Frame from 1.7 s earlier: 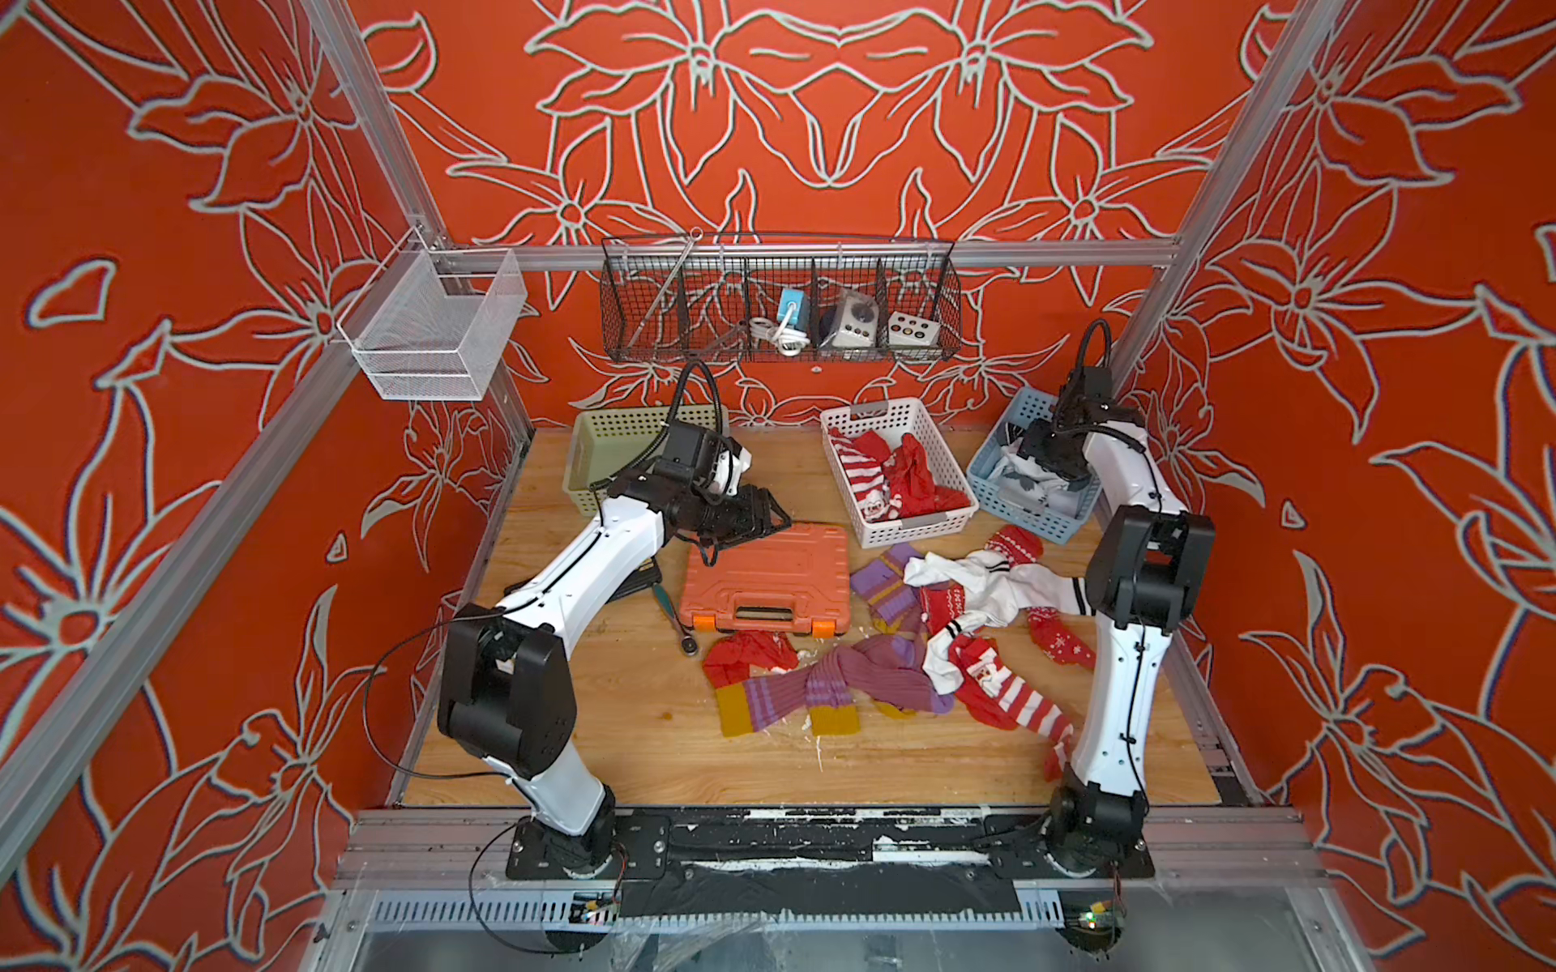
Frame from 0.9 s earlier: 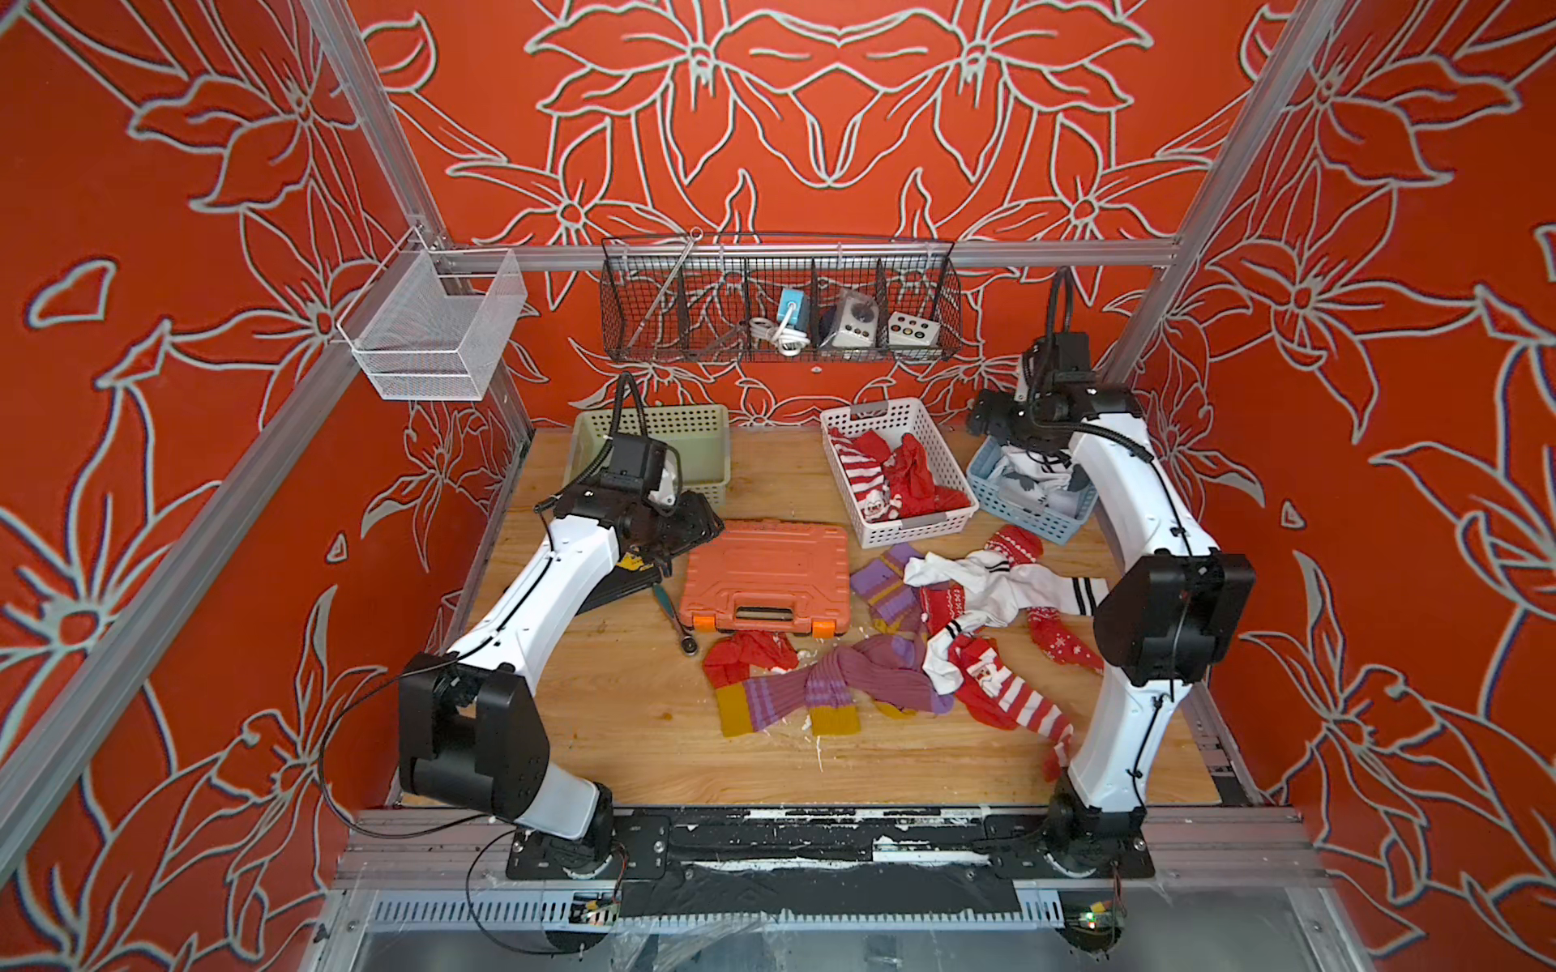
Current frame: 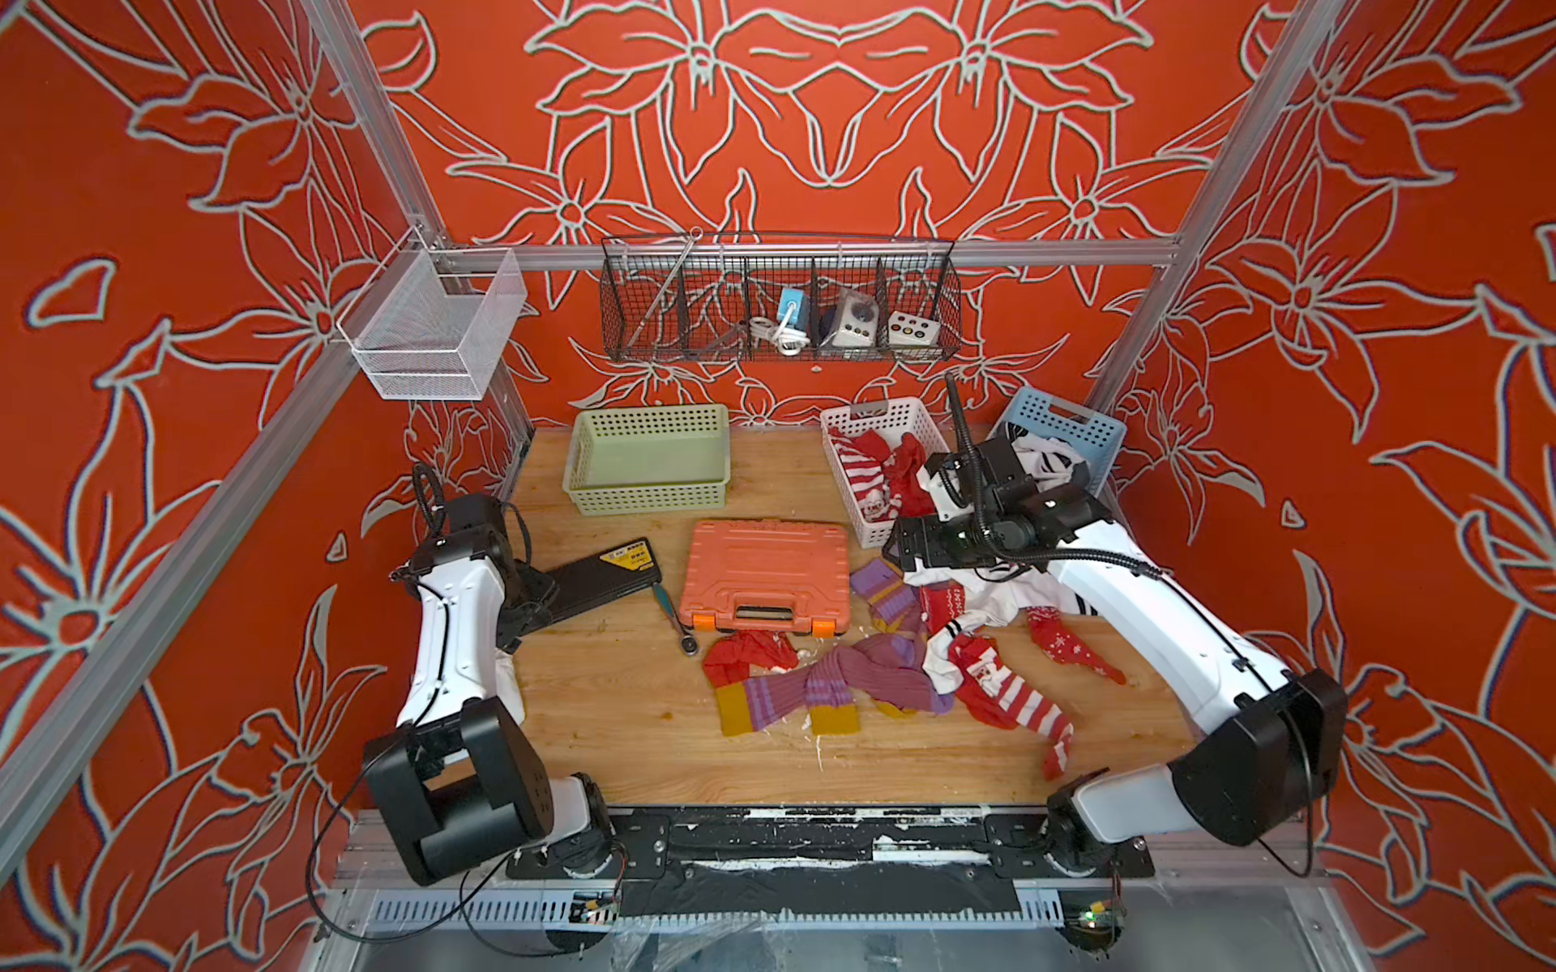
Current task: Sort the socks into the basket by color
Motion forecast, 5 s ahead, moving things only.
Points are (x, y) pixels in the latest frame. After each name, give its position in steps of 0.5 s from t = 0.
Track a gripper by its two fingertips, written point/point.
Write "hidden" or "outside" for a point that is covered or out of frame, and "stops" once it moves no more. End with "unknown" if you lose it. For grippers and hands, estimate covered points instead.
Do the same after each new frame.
white sock: (508, 685) hidden hidden hidden hidden (605, 588) (717, 517) (795, 474) (849, 450) (964, 449) (1032, 465)
left gripper: (540, 603)/(518, 629) (529, 629)/(509, 647) (525, 645)/(507, 658) (545, 630)/(530, 643) (578, 599)/(567, 613) (610, 569)/(603, 583) (723, 517)/(719, 528) (800, 481)/(797, 491) (815, 469)/(811, 484) (804, 483)/(799, 500) (801, 504)/(796, 520)
right gripper: (887, 539)/(895, 564) (889, 541)/(896, 565) (890, 538)/(897, 562) (884, 530)/(889, 554) (873, 523)/(876, 547) (863, 515)/(863, 539) (816, 474)/(818, 494) (785, 454)/(788, 471) (843, 430)/(845, 442) (952, 417)/(956, 427) (1013, 429)/(1023, 441)

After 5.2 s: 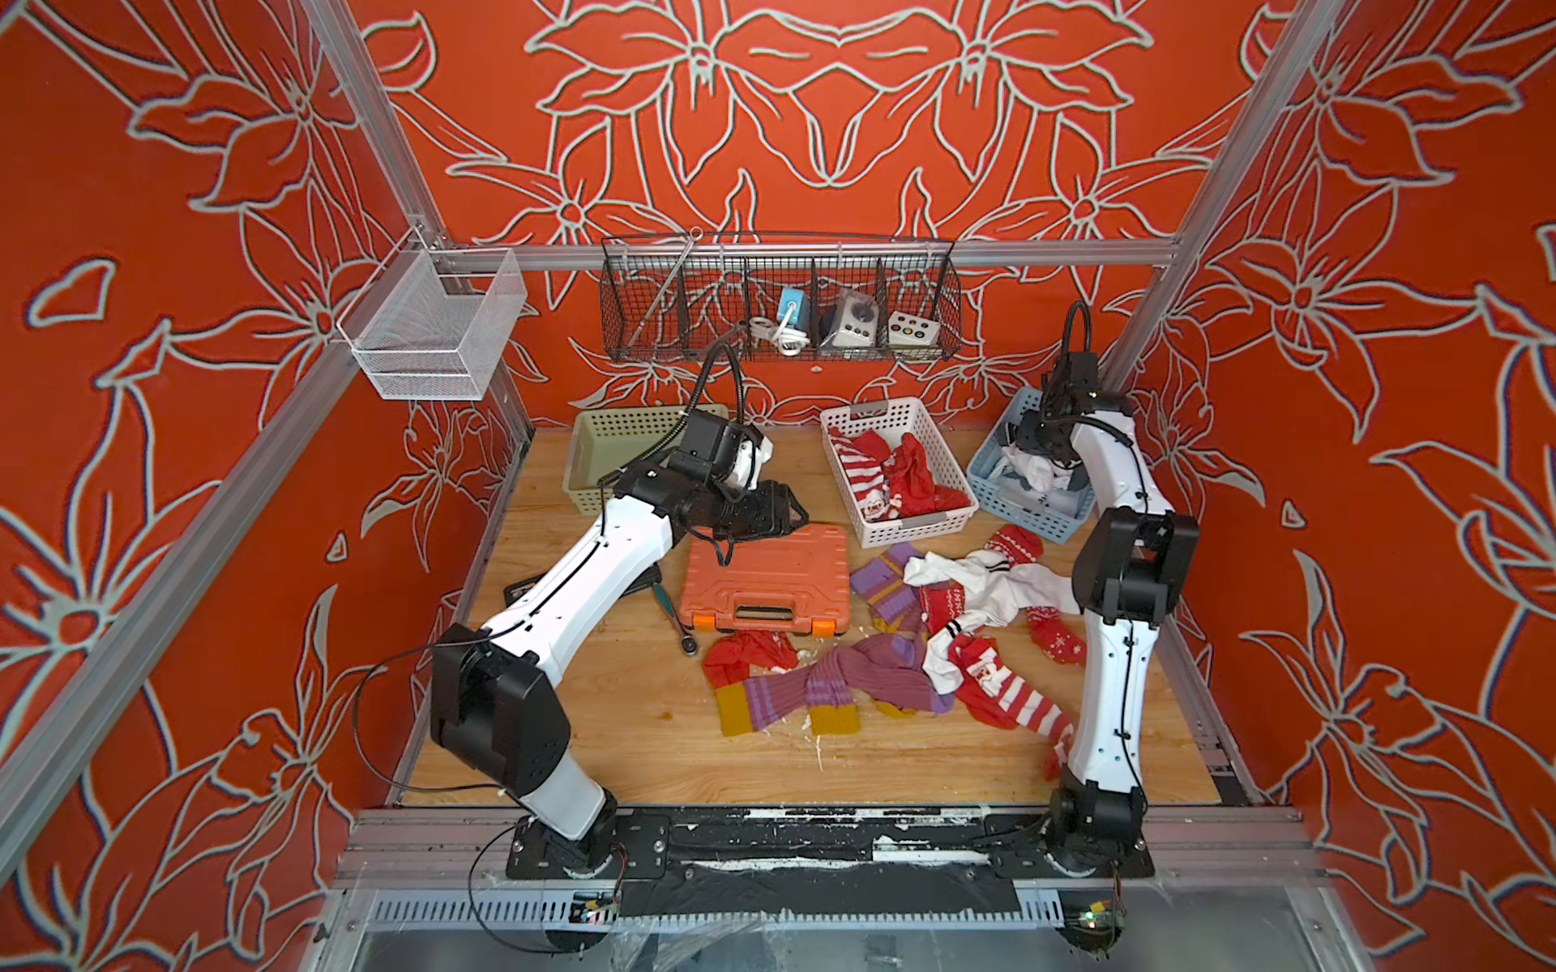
short white sock: (941, 659) (941, 659) (941, 659) (941, 659) (941, 659) (941, 659) (939, 652) (925, 616) (901, 566) (910, 529) (940, 499)
left gripper: (807, 510)/(802, 525) (846, 498)/(841, 515) (905, 535)/(892, 552) (951, 585)/(933, 602) (965, 620)/(943, 634) (963, 625)/(944, 636) (955, 615)/(945, 623) (944, 567)/(937, 575) (918, 514)/(914, 524) (922, 478)/(919, 489) (897, 459)/(892, 474)
right gripper: (1016, 437)/(1028, 452) (1014, 435)/(1028, 452) (1011, 428)/(1021, 450) (1004, 487)/(1007, 509) (1004, 505)/(1009, 527) (994, 505)/(999, 527) (991, 505)/(996, 527) (980, 506)/(985, 528) (943, 508)/(948, 532) (905, 506)/(909, 527) (926, 486)/(929, 495)

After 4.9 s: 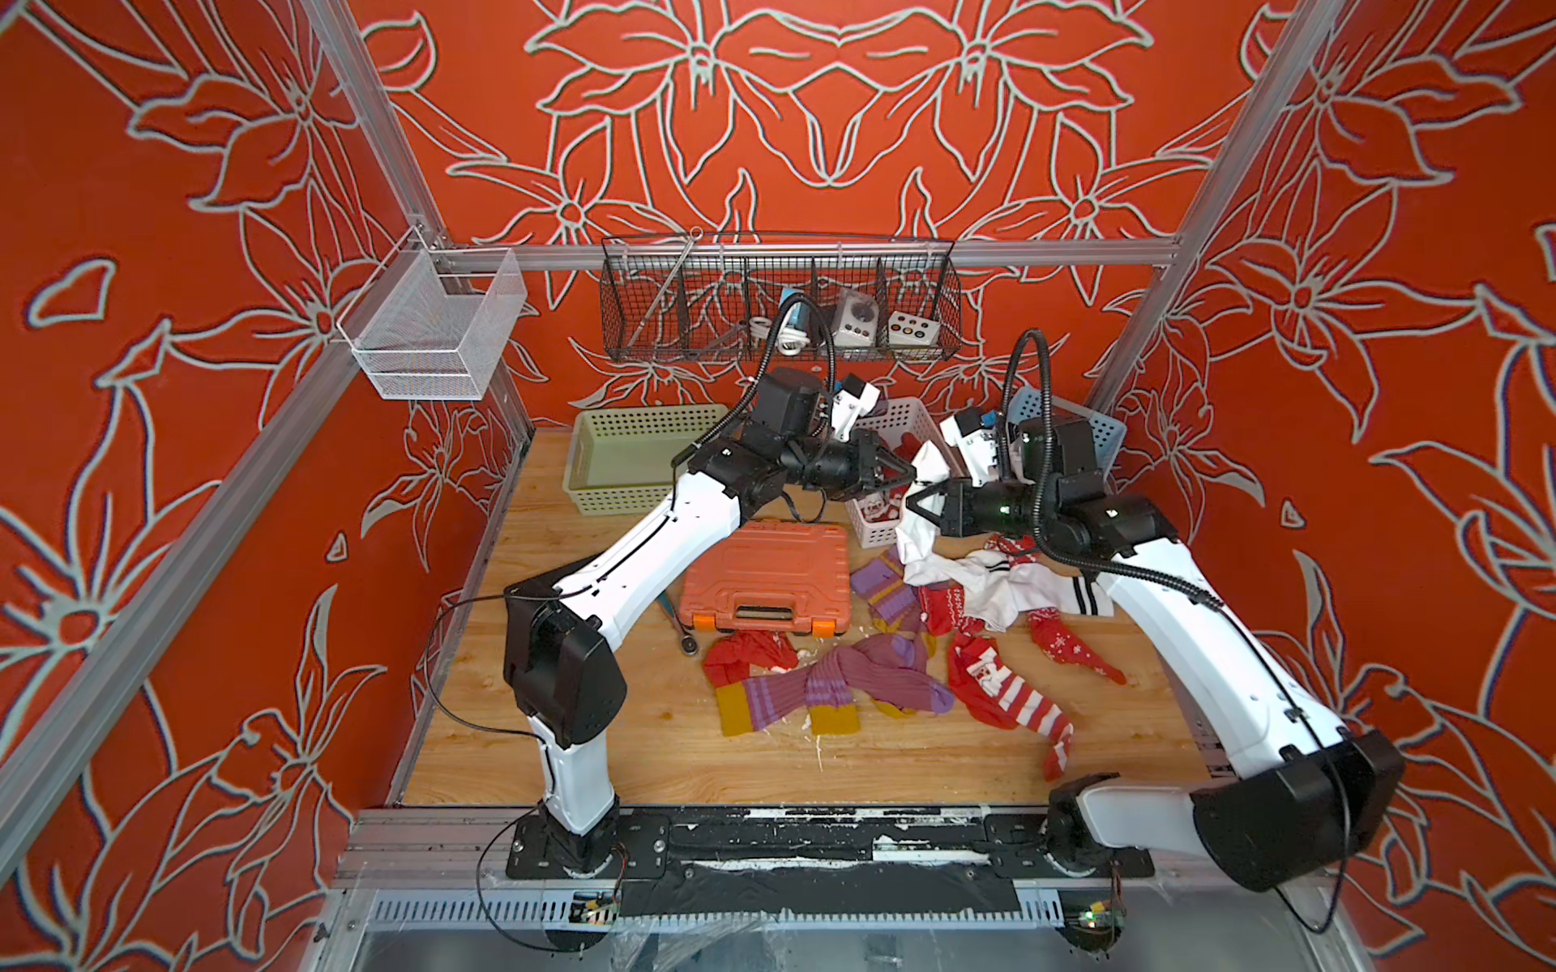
short white sock: (921, 510) (991, 466) (1018, 462) (1024, 467) (1024, 467) (1024, 467) (1024, 467) (1024, 467) (1024, 467) hidden hidden
left gripper: (917, 467)/(912, 481) (842, 438)/(837, 454) (797, 441)/(790, 458) (780, 445)/(773, 460) (780, 447)/(773, 461) (777, 461)/(769, 475) (774, 464)/(767, 479) (776, 466)/(769, 480) (787, 470)/(780, 485) (813, 482)/(806, 497) (824, 493)/(815, 508)
right gripper: (907, 501)/(909, 510) (980, 445)/(984, 455) (1011, 430)/(1017, 441) (1033, 446)/(1043, 459) (1042, 460)/(1055, 475) (1040, 454)/(1053, 469) (1037, 448)/(1050, 465) (1025, 450)/(1037, 467) (1007, 454)/(1019, 471) (974, 475)/(987, 491) (943, 522)/(958, 535)

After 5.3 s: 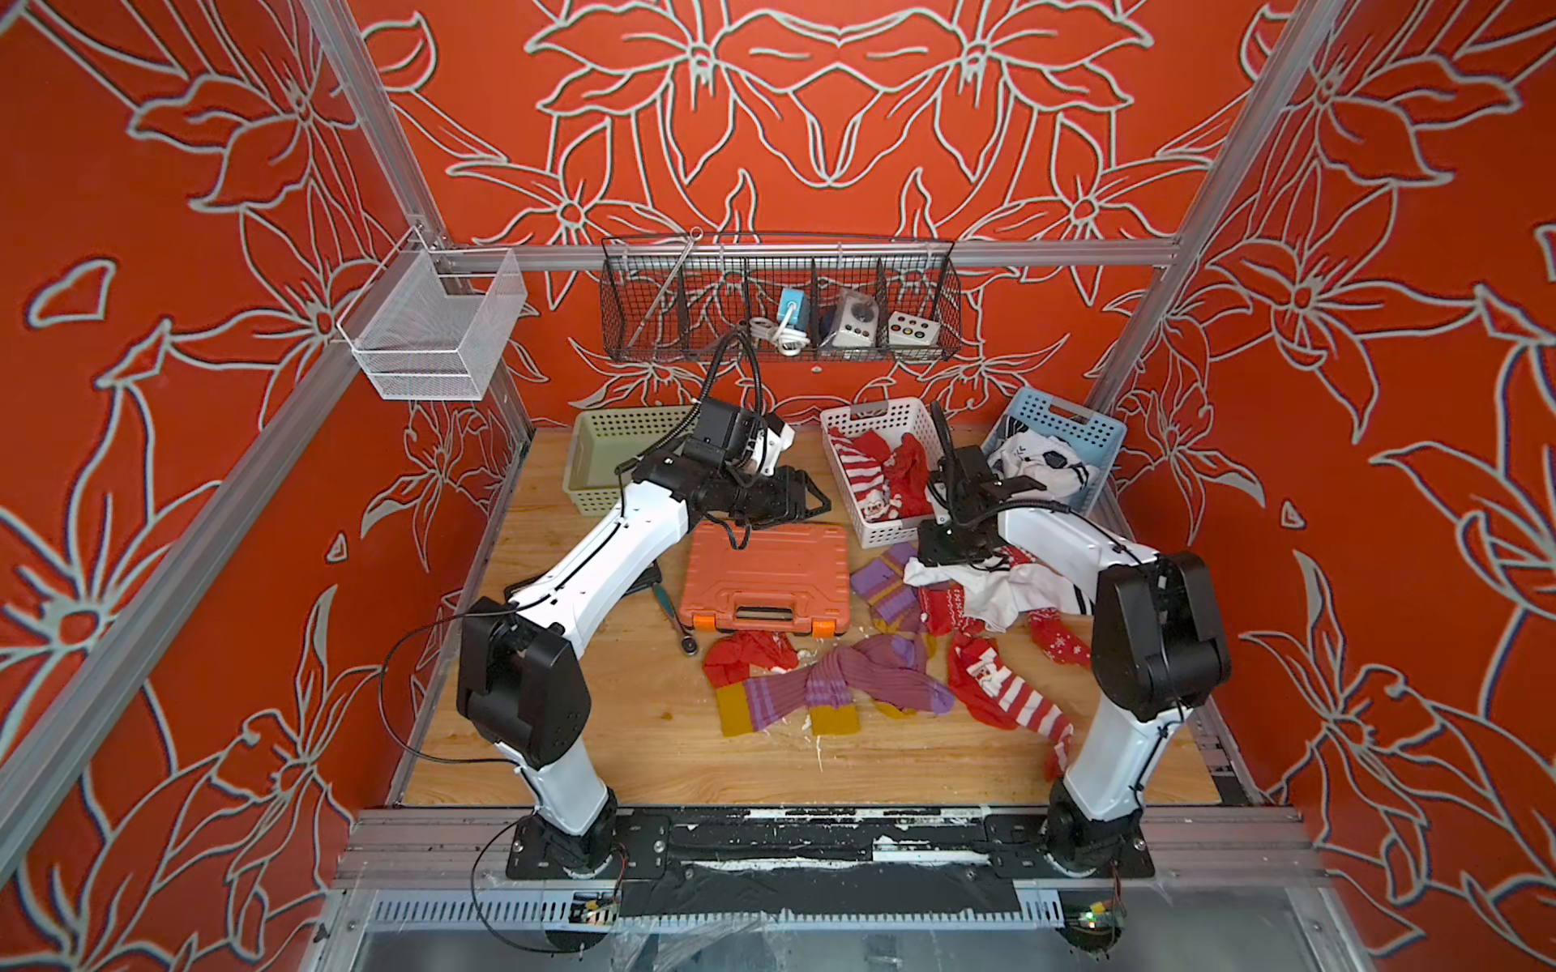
white sock: (956, 573) (956, 573) (956, 573) (957, 577) (958, 544) (1008, 486) (1031, 477) (1037, 484) (1038, 480) hidden hidden
left gripper: (832, 501)/(822, 515) (832, 501)/(822, 515) (830, 502)/(822, 517) (827, 505)/(820, 519) (823, 505)/(816, 520) (820, 507)/(813, 522) (821, 507)/(813, 521) (825, 511)/(816, 526) (828, 569)/(813, 585) (834, 640)/(814, 655) (843, 664)/(824, 675)
right gripper: (921, 554)/(938, 564) (925, 558)/(942, 568) (926, 566)/(941, 572) (932, 572)/(941, 575) (937, 525)/(944, 531) (980, 453)/(987, 462) (1005, 447)/(1014, 457) (1010, 456)/(1024, 469) (1003, 431)/(1015, 451) (968, 460)/(972, 482) (961, 485)/(964, 508)

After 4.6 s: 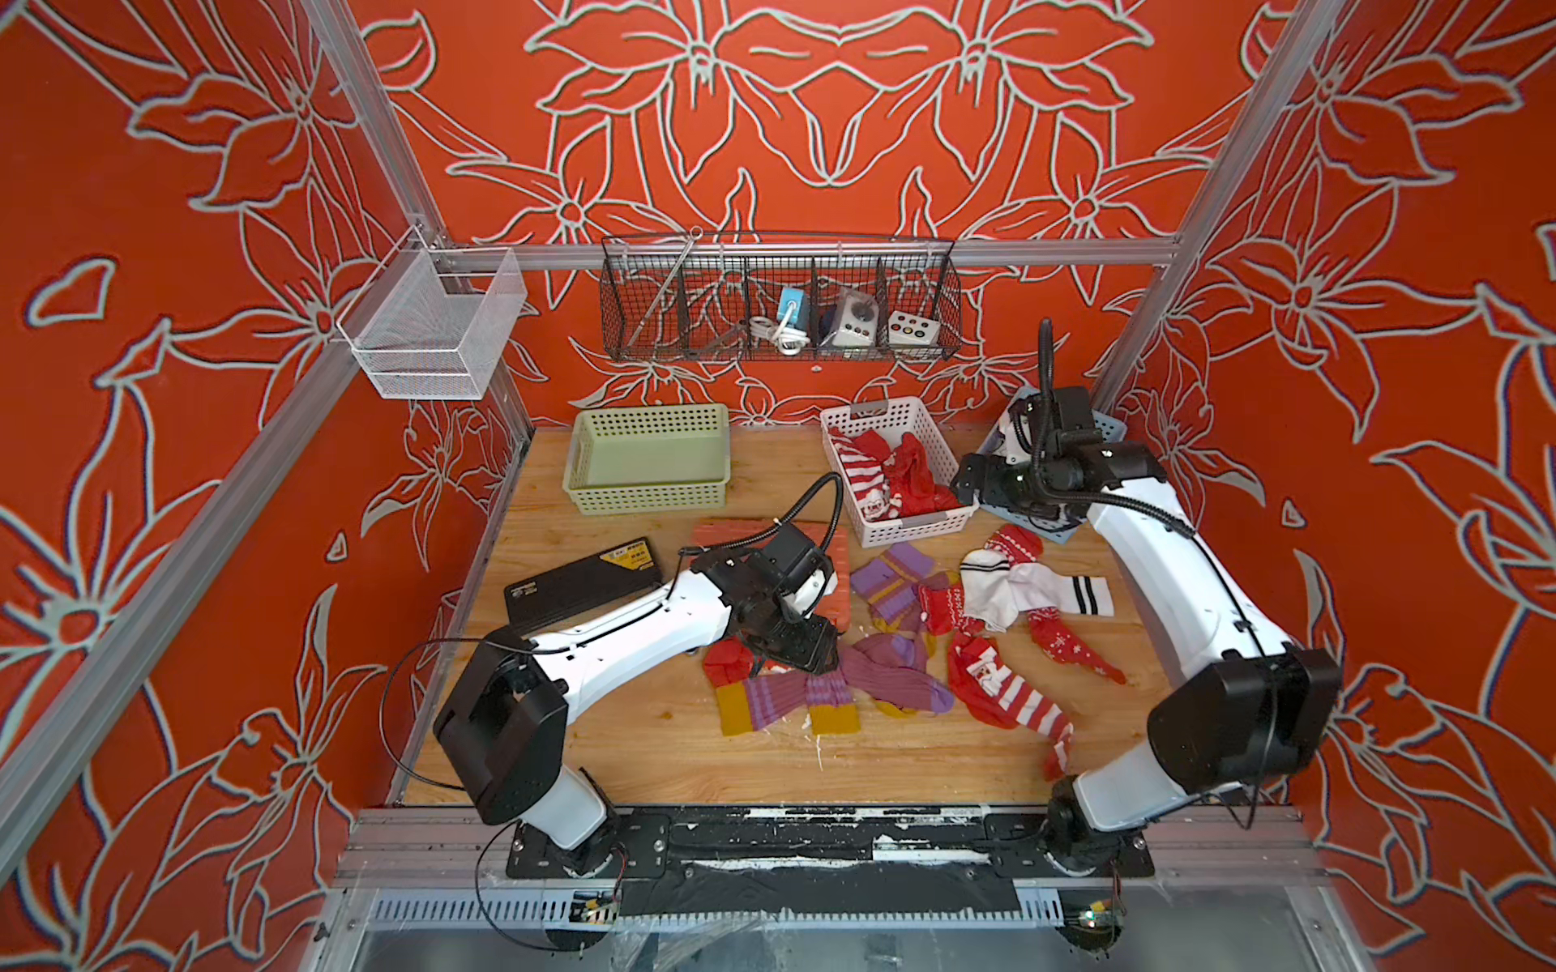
purple sock with yellow cuff: (858, 683) (858, 683) (858, 679) (837, 614) (744, 492) (673, 439) (667, 429) (674, 454) stops
left gripper: (836, 659)/(814, 673) (846, 666)/(828, 675) (845, 661)/(833, 668) (824, 587)/(818, 598) (729, 467)/(727, 479) (661, 408)/(656, 417) (662, 400)/(654, 411) (669, 389)/(659, 413) (669, 387)/(661, 411) (668, 393)/(661, 418) (664, 425)/(657, 450)
right gripper: (956, 474)/(958, 496) (963, 489)/(966, 513) (963, 493)/(966, 518) (959, 490)/(962, 514) (955, 488)/(958, 512) (952, 480)/(955, 505) (943, 469)/(945, 493) (936, 464)/(938, 488) (933, 462)/(936, 486) (930, 464)/(933, 489) (913, 503)/(918, 527)

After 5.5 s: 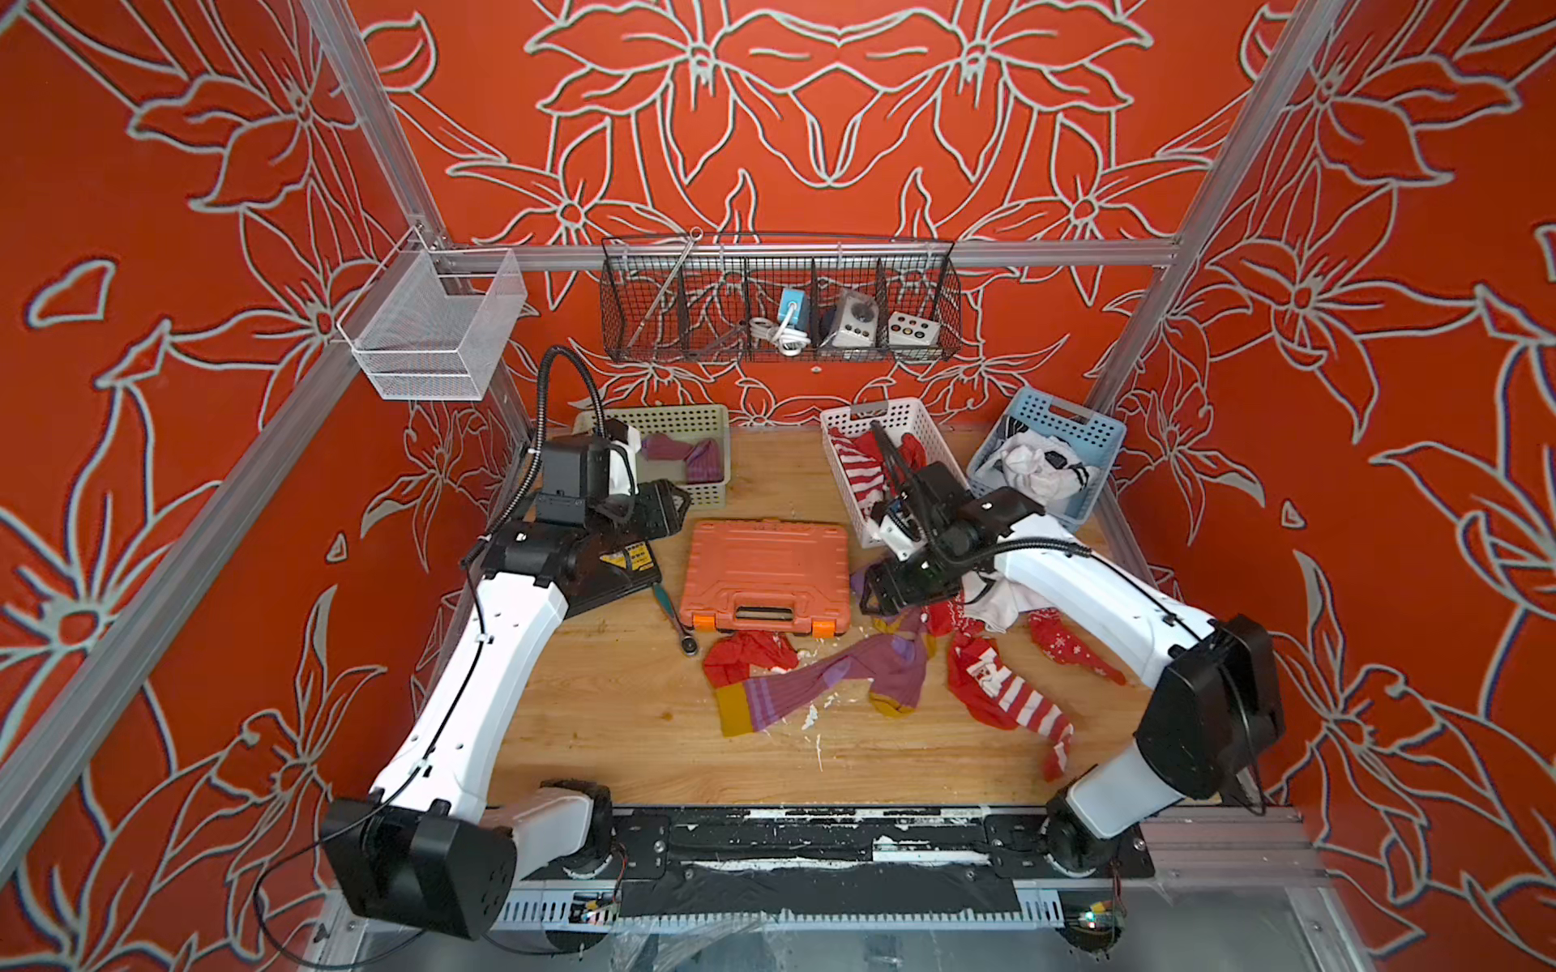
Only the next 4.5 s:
purple sock with yellow cuff: (810, 683) (810, 683) (810, 683) (799, 670) (798, 630) (795, 585) (805, 556) (812, 544) (699, 482) (647, 454)
left gripper: (690, 498)/(681, 522) (680, 547)/(670, 578) (674, 569)/(665, 603) (691, 582)/(681, 616) (739, 598)/(726, 635) (788, 593)/(773, 628) (827, 564)/(810, 598) (812, 539)/(805, 556) (706, 483)/(699, 496) (647, 437)/(637, 454)
right gripper: (863, 588)/(875, 612) (823, 644)/(840, 664) (820, 673)/(835, 688) (826, 655)/(836, 667) (816, 605)/(825, 614) (805, 557)/(809, 567) (795, 532)/(797, 542) (797, 510)/(800, 525) (838, 481)/(842, 501) (863, 467)/(868, 488)

